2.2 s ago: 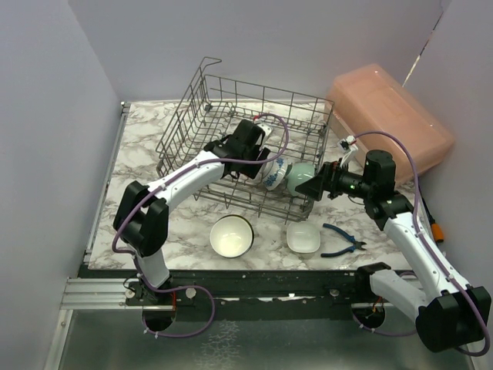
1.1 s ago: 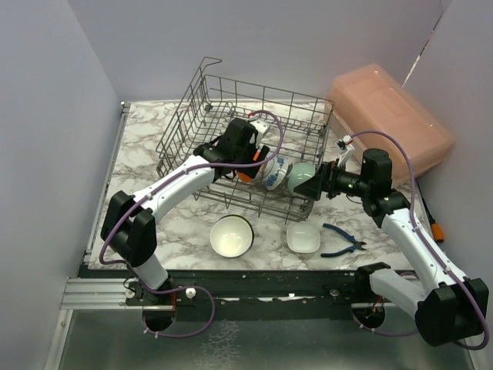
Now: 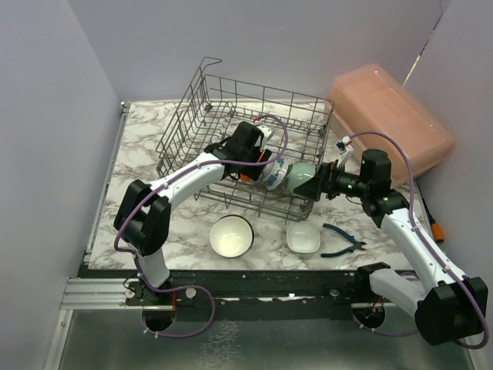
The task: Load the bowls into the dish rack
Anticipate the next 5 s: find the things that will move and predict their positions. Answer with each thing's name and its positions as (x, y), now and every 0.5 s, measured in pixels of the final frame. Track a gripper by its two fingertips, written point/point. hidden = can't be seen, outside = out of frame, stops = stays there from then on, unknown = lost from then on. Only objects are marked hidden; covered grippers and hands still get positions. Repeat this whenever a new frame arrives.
robot's left gripper: (240, 162)/(257, 171) (238, 159)/(258, 170) (232, 142)/(256, 155) (225, 137)/(251, 149) stops
robot's right gripper: (295, 189)/(307, 185) (298, 191)/(312, 186) (310, 192)/(327, 190) (314, 204)/(332, 207) (314, 219)/(330, 225) (312, 235)/(324, 242) (314, 234)/(317, 236) (312, 234)/(316, 237) (312, 238)/(312, 238) (310, 238)/(310, 239) (308, 231)/(308, 231)

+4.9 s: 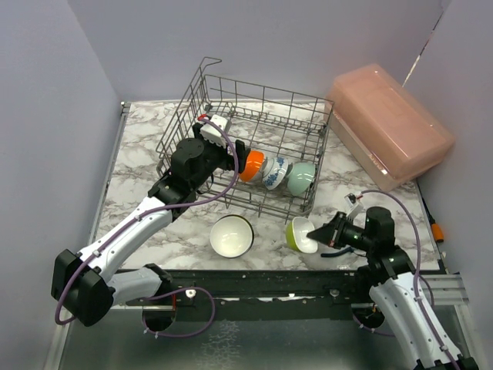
lime green square bowl with white inside: (301, 235) (306, 214) (305, 187) (305, 174) (305, 167) (301, 166) (296, 167) (294, 168) (292, 167) (289, 169) (287, 170)
robot's left gripper: (223, 136)/(249, 148) (234, 140)/(258, 152) (255, 147)/(270, 156) (267, 154)/(277, 164) (278, 166)/(286, 177) (281, 172)/(289, 180) (281, 173)/(289, 180) (280, 174)/(286, 179) stops
robot's right gripper: (308, 234)/(308, 234) (314, 208)/(314, 208) (315, 183)/(315, 183) (317, 166)/(318, 166) (316, 162)/(316, 162) (312, 162)/(312, 162) (307, 162)/(307, 162) (305, 163)/(305, 163) (304, 162)/(304, 162) (299, 165)/(299, 164) (297, 164)/(300, 163)

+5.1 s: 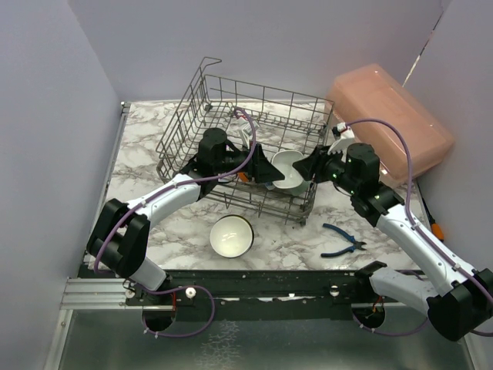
lime green square bowl with white inside: (287, 170) (275, 157) (245, 138) (215, 127) hidden hidden hidden hidden hidden hidden hidden
robot's left gripper: (279, 172)/(284, 175) (272, 165)/(277, 168) (237, 140)/(247, 145) (207, 134)/(221, 138) (206, 137)/(220, 141) (204, 137)/(218, 142) (197, 139)/(210, 145) (193, 146)/(204, 153) (190, 148)/(202, 155) (189, 148)/(204, 157) (186, 147)/(204, 158)
robot's right gripper: (293, 163)/(303, 162) (282, 167)/(300, 163) (277, 169)/(291, 164) (283, 169)/(293, 167) (286, 173)/(297, 169) (289, 177)/(301, 173) stops

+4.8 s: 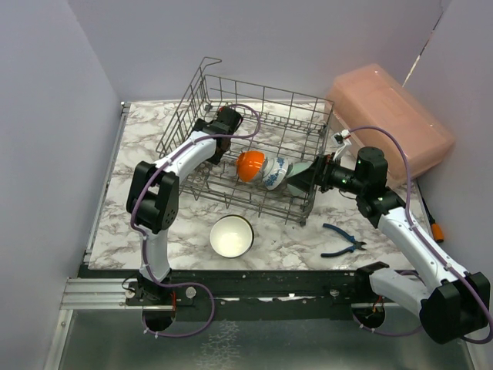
round white bowl: (231, 236) (231, 236) (231, 236) (231, 236) (231, 236) (231, 236) (231, 236) (231, 236) (231, 236) (232, 231) (233, 224)
robot's left gripper: (186, 147)/(204, 158) (187, 145)/(206, 155) (197, 134)/(221, 143) (209, 126)/(236, 139) (202, 138)/(229, 147) (195, 177)/(219, 178) (201, 216)/(219, 213) (207, 227)/(219, 226) (212, 228)/(219, 228) (215, 229)/(216, 229) (217, 220)/(217, 220)
robot's right gripper: (288, 179)/(301, 176) (288, 180)/(300, 176) (288, 180)/(300, 177) (287, 182)/(300, 179) (287, 183)/(299, 181) (287, 185)/(299, 182) stops

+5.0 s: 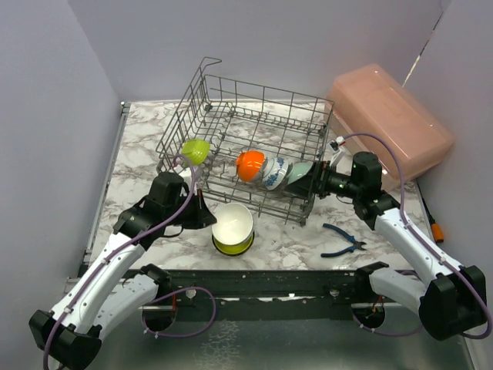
round white bowl: (233, 224) (239, 200) (256, 160) (265, 149) (264, 165) (267, 164) (259, 157) (250, 152) (245, 171) (235, 209) (225, 229)
robot's left gripper: (216, 220)/(216, 220) (222, 194)/(222, 194) (241, 146)/(241, 146) (250, 139)/(250, 139) (253, 153)/(253, 153) (256, 150)/(256, 150) (253, 148)/(253, 148) (232, 139)/(232, 139) (233, 150)/(233, 150) (221, 196)/(221, 196) (210, 219)/(210, 219)
robot's right gripper: (286, 187)/(298, 185) (288, 188)/(298, 185) (290, 188)/(299, 181) (288, 175)/(296, 169) (283, 168)/(292, 164) (280, 169)/(288, 166) (276, 166)/(286, 163) (284, 157)/(301, 153) (291, 159)/(311, 156) (292, 165)/(312, 162) (308, 166)/(333, 166)

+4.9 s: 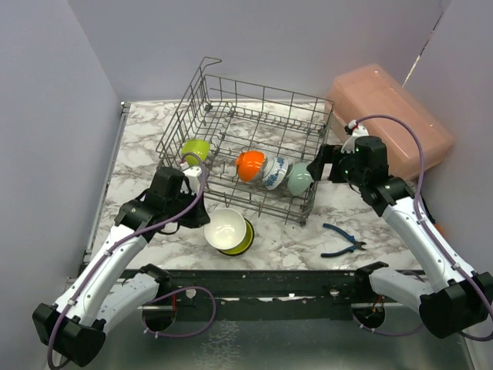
orange bowl: (252, 166) (252, 166) (252, 166) (253, 172) (254, 175) stops
blue and white floral bowl: (275, 173) (275, 173) (275, 173) (278, 178) (279, 181) stops
pale mint bowl: (300, 179) (300, 179) (301, 179) (303, 184) (304, 187) stops
grey wire dish rack: (246, 146) (246, 146) (246, 146) (249, 151) (250, 154) stops
robot's left gripper: (210, 220)/(210, 220) (201, 206)/(220, 212) (221, 152)/(241, 160) (273, 146)/(291, 157) (296, 144)/(307, 160) (307, 144)/(314, 161) (311, 146)/(316, 162) (311, 146)/(315, 162) (310, 151)/(313, 163) (310, 148)/(311, 153) (305, 144)/(307, 158)
robot's right gripper: (308, 167)/(333, 167) (305, 177)/(327, 178) (308, 185)/(316, 185) (316, 192)/(316, 192) (307, 194)/(322, 195) (315, 174)/(330, 178) (316, 180)/(327, 183) (320, 181)/(325, 182) stops

